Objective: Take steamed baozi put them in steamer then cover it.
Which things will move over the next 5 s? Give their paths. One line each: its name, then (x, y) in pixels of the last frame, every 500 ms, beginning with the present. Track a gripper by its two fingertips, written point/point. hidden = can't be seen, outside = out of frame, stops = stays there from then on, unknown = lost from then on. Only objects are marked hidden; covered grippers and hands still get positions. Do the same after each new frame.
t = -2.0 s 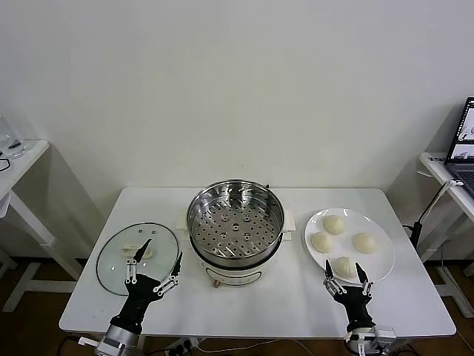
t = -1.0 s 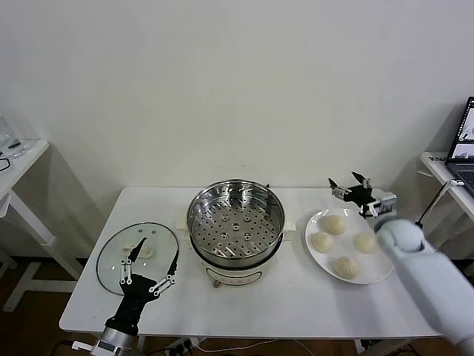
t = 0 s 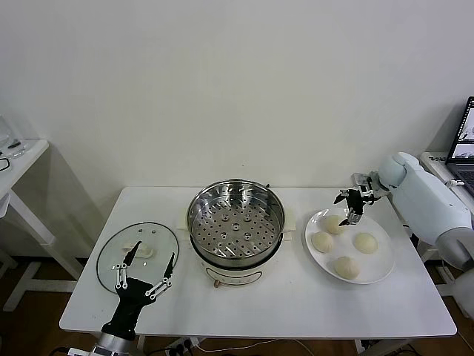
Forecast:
white baozi: (334, 225) (334, 225) (333, 225) (331, 210) (295, 198) (250, 188) (239, 202) (233, 207) stops
robot's left gripper: (138, 244)/(173, 256) (136, 245)/(171, 256) (135, 244)/(170, 256) (132, 243)/(168, 255) (135, 243)/(171, 255) (133, 242)/(169, 255) (130, 241)/(167, 253) (127, 242)/(164, 254) (132, 241)/(168, 254) (135, 244)/(171, 256) (134, 246)/(171, 259)
robot's right gripper: (341, 207)/(346, 229) (341, 213)/(347, 234) (339, 217)/(344, 236) (334, 201)/(341, 219) (284, 164)/(300, 179) (243, 186)/(266, 192) (232, 200)/(254, 204) (225, 202)/(251, 206) (275, 174)/(296, 192) (326, 203)/(338, 225) (330, 223)/(338, 245)

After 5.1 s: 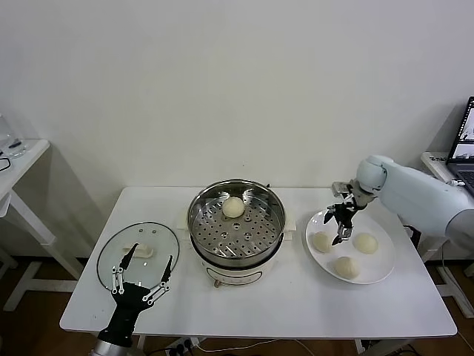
white baozi: (322, 242) (322, 242) (323, 238) (303, 205) (253, 197) (221, 216) (210, 226) stops
robot's right gripper: (329, 225)/(337, 247) (324, 233)/(331, 253) (326, 229)/(331, 245) (300, 189)/(309, 207) (250, 194)/(261, 210) (221, 210)/(231, 227) (211, 218)/(221, 235) (214, 215)/(226, 236) (270, 197)/(285, 219) (336, 220)/(350, 244) (346, 247)/(359, 271)

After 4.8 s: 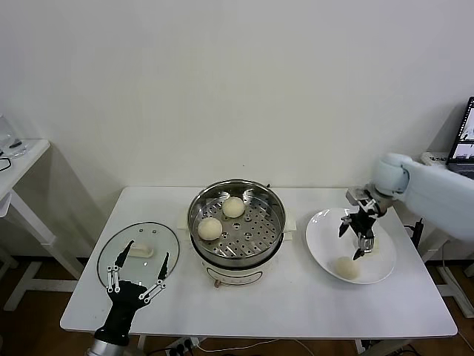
white baozi: (346, 267) (346, 267) (346, 267) (332, 230) (291, 218) (251, 218) (243, 238) (240, 245) stops
robot's right gripper: (346, 238)/(359, 262) (346, 253)/(358, 277) (346, 258)/(356, 277) (333, 223)/(345, 241) (277, 191)/(298, 204) (241, 218)/(265, 220) (235, 241)/(259, 238) (230, 246)/(260, 241) (251, 201)/(280, 213) (342, 186)/(355, 209) (371, 216)/(379, 239)

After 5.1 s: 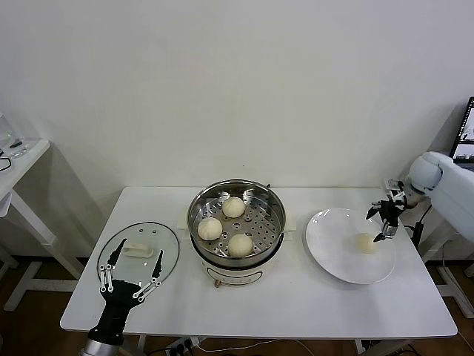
white baozi: (365, 243) (365, 243) (358, 229) (352, 216) (302, 188) (265, 198) (259, 214) (258, 223) stops
robot's left gripper: (124, 242)/(162, 254) (121, 243)/(159, 254) (120, 243)/(158, 255) (120, 242)/(158, 253) (123, 243)/(161, 255) (122, 242)/(160, 254) (120, 242)/(158, 253) (119, 241)/(157, 253) (117, 239)/(156, 250) (113, 231)/(151, 243) (110, 225)/(145, 236)
robot's right gripper: (373, 220)/(379, 243) (369, 231)/(374, 253) (368, 236)/(372, 254) (359, 215)/(364, 232) (302, 176)/(309, 194) (263, 191)/(273, 208) (258, 208)/(269, 224) (257, 211)/(270, 231) (254, 206)/(269, 227) (231, 148)/(232, 176) (307, 114)/(282, 132)

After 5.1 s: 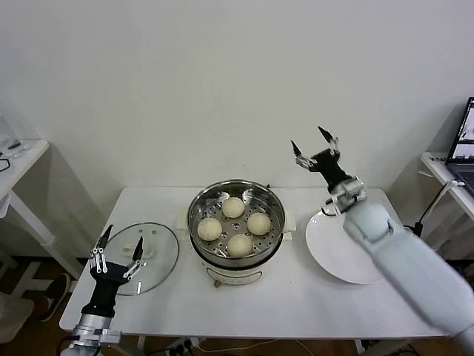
glass lid with white handle: (138, 259) (138, 259) (138, 259) (138, 259) (138, 259) (131, 253) (122, 246) (114, 239) (146, 227) (189, 213) (213, 209)
robot's left gripper: (110, 226)/(144, 237) (120, 244)/(136, 259) (127, 247)/(135, 262) (132, 238)/(138, 253) (135, 231)/(140, 246) (137, 231)/(141, 243) (137, 237)/(138, 240) (120, 228)/(121, 230) (105, 185)/(107, 187) (166, 177)/(169, 180) (208, 180)/(210, 184)
robot's right gripper: (320, 125)/(293, 140) (351, 185)/(321, 189) (362, 214)/(332, 214) (363, 227)/(333, 226) (363, 230)/(333, 229) (361, 230)/(331, 230) (360, 229)/(330, 229) (358, 229)/(328, 229) (360, 229)/(330, 229) (360, 228)/(330, 228) (356, 228)/(327, 228)

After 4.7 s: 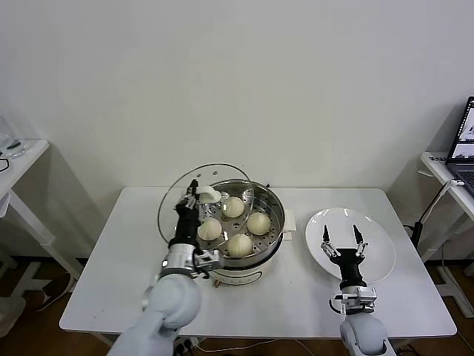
glass lid with white handle: (206, 208) (218, 210) (231, 213) (235, 214) stops
robot's left gripper: (188, 180)/(190, 183) (216, 181)/(218, 184) (230, 185)/(231, 188) (233, 187)/(233, 190) (233, 188)/(234, 192) (234, 188)/(234, 191) (235, 190)/(235, 193) (234, 188)/(234, 196) (225, 186)/(228, 207) (207, 186)/(219, 211) (154, 185)/(183, 203)

